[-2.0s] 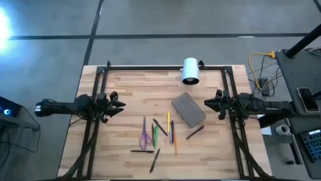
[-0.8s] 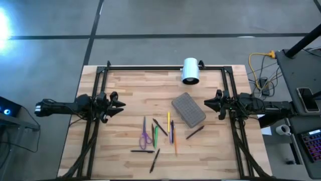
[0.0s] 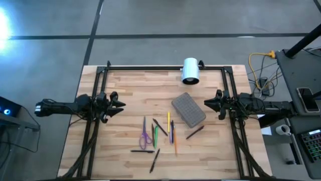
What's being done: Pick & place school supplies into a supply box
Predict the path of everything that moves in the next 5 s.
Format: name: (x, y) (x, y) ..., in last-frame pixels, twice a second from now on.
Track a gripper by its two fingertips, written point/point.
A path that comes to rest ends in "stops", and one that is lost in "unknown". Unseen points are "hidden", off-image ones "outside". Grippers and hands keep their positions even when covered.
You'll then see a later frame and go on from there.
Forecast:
robot's left gripper: (126, 106)/(125, 109) (126, 106)/(125, 109) (125, 103)/(123, 106) (117, 86)/(114, 87) (117, 82)/(116, 82) (151, 95)/(153, 97) (169, 104)/(171, 106) (170, 107)/(171, 110) (175, 103)/(177, 106) (173, 106)/(175, 109) (170, 107)/(172, 109)
robot's right gripper: (204, 103)/(204, 102) (204, 103)/(204, 102) (205, 101)/(205, 100) (210, 89)/(209, 89) (206, 94)/(205, 93) (209, 102)/(213, 100) (205, 106)/(209, 104) (198, 107)/(202, 106) (196, 110)/(200, 109) (194, 110)/(198, 109) (192, 110)/(196, 108)

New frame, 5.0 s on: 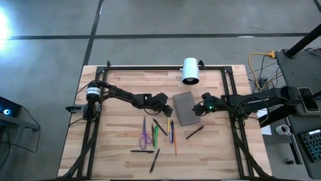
gray plastic supply box: (187, 109) (187, 108) (187, 108) (187, 110) (186, 109) (186, 108) (186, 108) (186, 108) (187, 104) (166, 103) (165, 103)
yellow pen: (169, 122) (169, 122) (169, 122) (169, 122) (169, 122) (169, 122) (169, 122) (169, 122) (169, 122) (159, 119) (159, 119)
robot's left gripper: (170, 107)/(172, 109) (174, 107)/(176, 109) (173, 107)/(176, 109) (171, 105)/(174, 107) (169, 108)/(171, 108) (174, 112)/(176, 112) (174, 110)/(176, 110) (176, 108)/(178, 108) (182, 100)/(182, 100) (182, 101)/(183, 102) (152, 88)/(155, 90)
robot's right gripper: (192, 110)/(196, 108) (191, 110)/(195, 108) (192, 110)/(197, 109) (193, 111)/(197, 109) (193, 105)/(198, 103) (190, 109)/(195, 106) (190, 109)/(195, 107) (191, 111)/(195, 108) (191, 109)/(196, 107) (192, 109)/(196, 106) (183, 109)/(187, 106)

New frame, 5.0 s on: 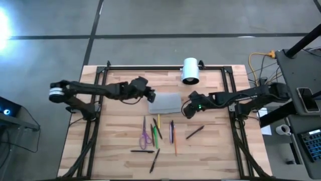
gray plastic supply box: (165, 103) (164, 103) (155, 110) (157, 112) (168, 114) (168, 114) (170, 114) (172, 114) (173, 115) stops
purple scissors: (145, 135) (145, 135) (145, 142) (146, 143) (145, 140) stops
brown pen: (152, 135) (152, 135) (152, 136) (155, 137) (152, 145) stops
green pen: (155, 137) (155, 137) (156, 137) (162, 141) (165, 145) stops
black pen: (157, 129) (157, 129) (157, 129) (167, 134) (174, 137) stops
yellow pen: (159, 119) (159, 119) (161, 121) (171, 132) (181, 137) stops
light purple pen: (171, 134) (171, 134) (171, 134) (173, 133) (184, 137) stops
dark blue pen: (173, 132) (173, 132) (173, 132) (175, 132) (187, 136) stops
orange pencil: (175, 141) (175, 141) (175, 141) (176, 141) (183, 143) stops
black pen: (142, 151) (142, 151) (141, 159) stops
robot's left gripper: (152, 88)/(155, 90) (153, 87)/(155, 89) (154, 100)/(156, 102) (156, 97)/(158, 99) (152, 93)/(154, 96) (152, 106)/(154, 108) (158, 113)/(159, 115) (161, 112)/(163, 114) (160, 113)/(161, 115) (162, 112)/(163, 115) (163, 111)/(164, 114)
robot's right gripper: (183, 109)/(187, 106) (178, 115)/(182, 111) (168, 109)/(172, 105) (161, 96)/(165, 92) (167, 95)/(171, 91) (172, 106)/(176, 102) (172, 109)/(176, 106) (174, 110)/(178, 107) stops

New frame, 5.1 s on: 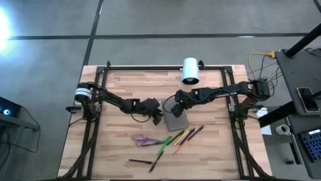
robot's left gripper: (163, 112)/(165, 114) (163, 110)/(165, 113) (161, 109)/(163, 112) (159, 110)/(161, 113) (167, 114)/(168, 117) (167, 111)/(169, 113) (167, 110)/(169, 112) (168, 105)/(170, 108) (159, 113)/(161, 114) (159, 116)/(160, 116) (160, 118)/(162, 118)

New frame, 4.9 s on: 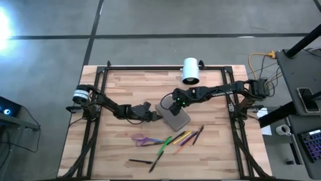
robot's left gripper: (161, 119)/(163, 119) (160, 117)/(162, 117) (161, 115)/(163, 115) (161, 113)/(163, 113) (158, 108)/(160, 108) (157, 112)/(159, 112) (155, 119)/(156, 119) (159, 114)/(159, 114) (160, 113)/(160, 113) (162, 119)/(162, 119) (165, 121)/(165, 121)
robot's right gripper: (173, 107)/(176, 103) (173, 109)/(177, 105) (176, 110)/(180, 106) (178, 110)/(181, 105) (179, 114)/(182, 109) (177, 115)/(181, 111) (177, 114)/(181, 110) (176, 114)/(180, 110) (177, 114)/(180, 110) (177, 113)/(181, 109) (176, 111)/(180, 107)

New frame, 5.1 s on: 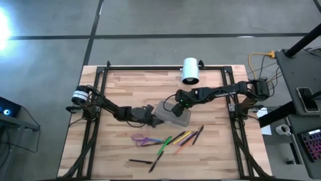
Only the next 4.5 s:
gray plastic supply box: (172, 114) (173, 113) (173, 112) (171, 113) (165, 117) (165, 120) (162, 120) (157, 120) (157, 120) (158, 115)
robot's left gripper: (165, 120)/(165, 120) (166, 113)/(166, 113) (166, 109)/(166, 109) (167, 104)/(167, 104) (167, 104)/(167, 104) (162, 101)/(163, 101) (161, 100)/(161, 101) (159, 103)/(159, 103) (151, 112)/(151, 112) (150, 103)/(150, 103)
robot's right gripper: (177, 111)/(180, 107) (177, 112)/(181, 108) (177, 112)/(181, 108) (176, 111)/(180, 108) (176, 114)/(179, 111) (178, 109)/(182, 104) (181, 107)/(184, 103) (186, 101)/(190, 97) (173, 113)/(176, 109) (169, 110)/(173, 105)

